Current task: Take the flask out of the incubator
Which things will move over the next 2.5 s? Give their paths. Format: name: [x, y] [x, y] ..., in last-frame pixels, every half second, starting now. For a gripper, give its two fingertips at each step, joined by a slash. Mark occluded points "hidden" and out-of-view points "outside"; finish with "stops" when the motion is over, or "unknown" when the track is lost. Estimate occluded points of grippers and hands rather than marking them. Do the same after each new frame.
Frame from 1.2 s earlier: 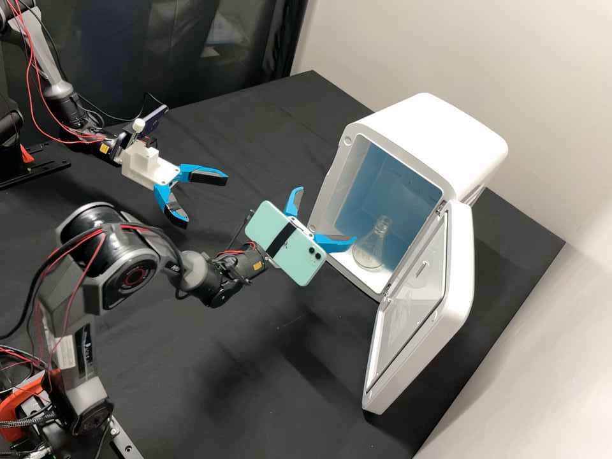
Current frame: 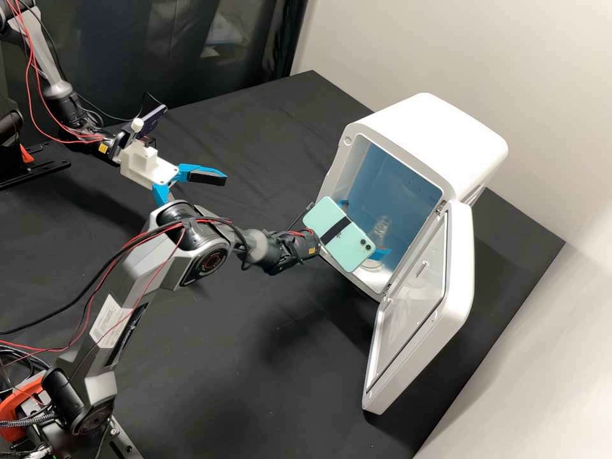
right gripper: [347, 203]/[390, 251] [355, 205]/[396, 254] [364, 207]/[402, 256] [370, 209]/[405, 253] [371, 221]/[401, 250] [373, 227]/[397, 246]

